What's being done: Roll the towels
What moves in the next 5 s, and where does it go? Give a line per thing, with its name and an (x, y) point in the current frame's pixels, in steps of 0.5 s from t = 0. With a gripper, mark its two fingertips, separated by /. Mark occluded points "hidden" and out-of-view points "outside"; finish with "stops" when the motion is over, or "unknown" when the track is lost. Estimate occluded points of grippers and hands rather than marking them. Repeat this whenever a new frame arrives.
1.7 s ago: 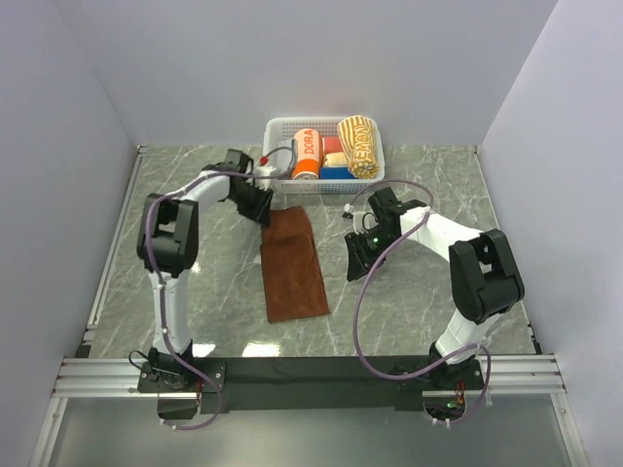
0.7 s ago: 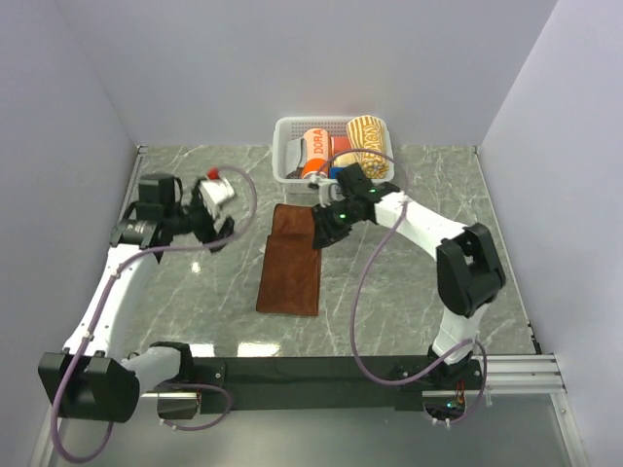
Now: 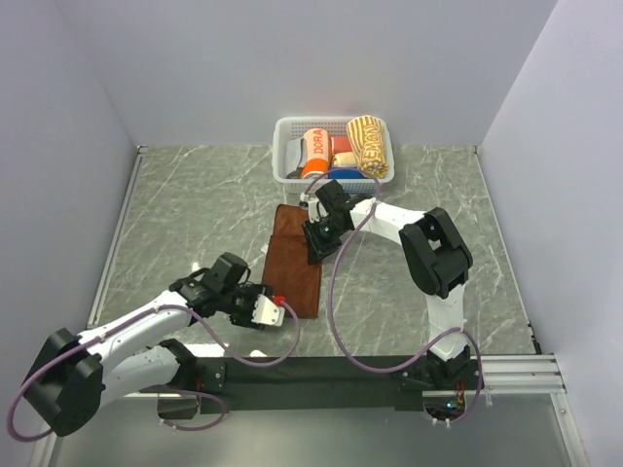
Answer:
robot's left gripper: (266, 300)/(262, 319) (267, 311)/(267, 311) (275, 315)/(275, 315) (278, 266)/(278, 266) (280, 254)/(280, 256) (277, 251)/(278, 254) (267, 255)/(270, 278) (283, 267)/(283, 290) (287, 283)/(287, 284) (286, 280)/(286, 280) (284, 285)/(284, 285)
robot's right gripper: (309, 262)/(314, 261) (311, 264)/(315, 262) (325, 253)/(331, 250) (331, 244)/(339, 240) (326, 244)/(333, 241) (304, 260)/(310, 259) (302, 262)/(308, 259) (303, 261)/(307, 259) (304, 259)/(309, 256) (346, 228)/(359, 223) (338, 284)/(346, 267)

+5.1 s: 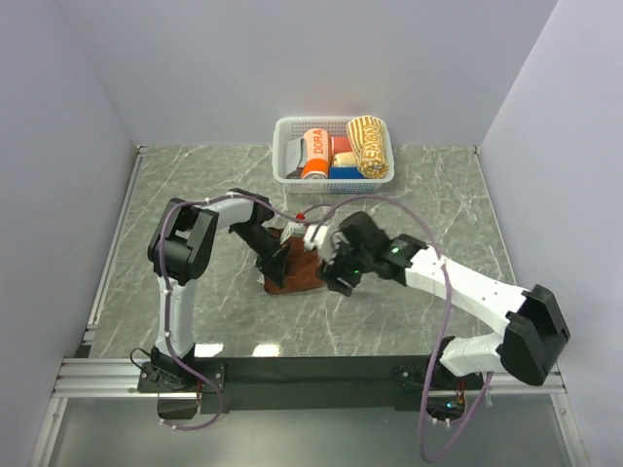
brown towel: (294, 261) (292, 266) (289, 268) (288, 271) (288, 273) (288, 274) stops
robot's left gripper: (284, 287)/(284, 287) (282, 292)/(283, 292) (277, 292)/(278, 293) (241, 275)/(244, 278) (254, 274)/(257, 296) (278, 291)/(276, 305) (276, 285)/(273, 304) (279, 290)/(278, 296) (279, 299)/(279, 300) (284, 296)/(284, 296) (285, 294)/(285, 294)
robot's right gripper: (329, 288)/(336, 267) (298, 296)/(299, 276) (298, 293)/(298, 293) (295, 297)/(295, 297) (293, 297)/(293, 297) (292, 298)/(292, 298) (293, 298)/(293, 298) (294, 299)/(294, 299) (313, 273)/(318, 272) (372, 251)/(378, 247) (317, 289)/(321, 274)

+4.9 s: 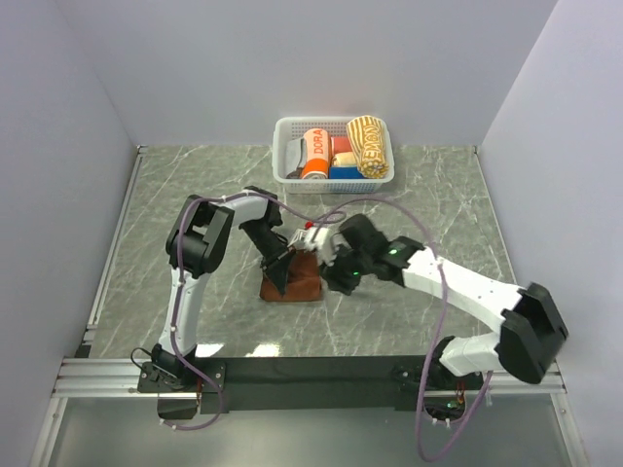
robot's left gripper: (285, 294)/(285, 294) (285, 294)/(285, 294) (279, 286)/(280, 286) (234, 256)/(237, 258) (246, 272)/(249, 292) (270, 282)/(267, 300) (272, 290)/(272, 291) (279, 288)/(279, 290) (284, 282)/(284, 282) stops
robot's right gripper: (329, 287)/(334, 273) (298, 300)/(299, 285) (292, 291)/(292, 291) (288, 288)/(288, 288) (285, 292)/(285, 292) (285, 293)/(285, 293) (286, 291)/(287, 290) (332, 237)/(339, 233) (369, 238)/(381, 229) (313, 277)/(317, 254) (300, 287)/(299, 271)

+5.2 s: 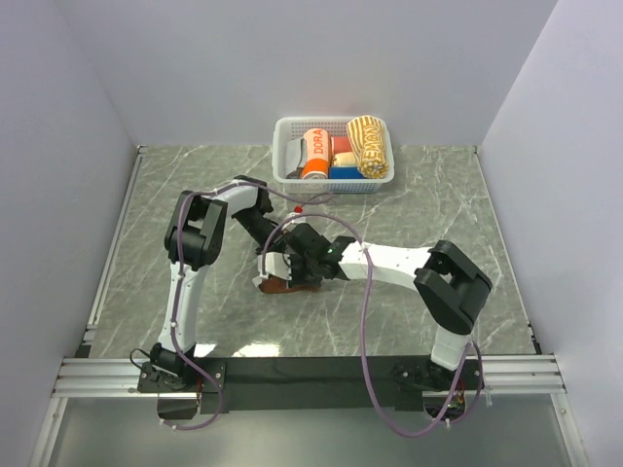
brown towel: (290, 276) (283, 281) (283, 286) (287, 289) (289, 291) (290, 288) (290, 285) (290, 284) (287, 282) stops
robot's left gripper: (282, 278)/(283, 278) (259, 263)/(262, 264) (230, 245)/(236, 256) (271, 272)/(271, 292) (279, 286)/(279, 292) (282, 282)/(282, 285) (283, 279)/(283, 280) (283, 278)/(283, 279) (283, 277)/(283, 278) (277, 273)/(277, 274) (235, 249)/(239, 257)
robot's right gripper: (300, 279)/(299, 279) (293, 286)/(293, 283) (293, 289)/(293, 287) (296, 294)/(297, 294) (297, 292)/(299, 292) (344, 249)/(350, 246) (343, 271)/(352, 255) (302, 293)/(307, 270) (298, 296)/(300, 274) (293, 289)/(294, 274) (290, 291)/(293, 279)

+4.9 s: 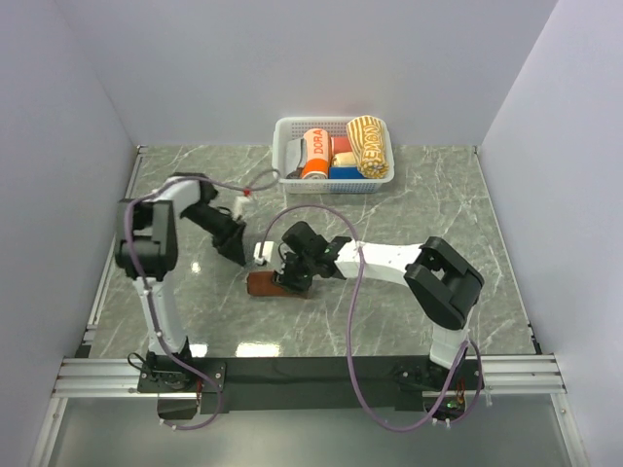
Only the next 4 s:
brown towel: (277, 285) (311, 238) (338, 152) (345, 133) (343, 145) (343, 152) stops
robot's left gripper: (243, 256)/(247, 263) (223, 209)/(233, 225) (227, 195)/(242, 213) (225, 207)/(242, 222) (221, 208)/(240, 223) (220, 209)/(239, 223) (219, 210)/(238, 224) (219, 212)/(239, 224) (207, 193)/(233, 203)
robot's right gripper: (288, 292)/(290, 279) (316, 236)/(323, 231) (344, 138)/(356, 137) (342, 147)/(353, 148) (340, 154)/(351, 155) (339, 159)/(350, 160) (335, 158)/(353, 159) (335, 147)/(357, 148) (339, 143)/(366, 138)

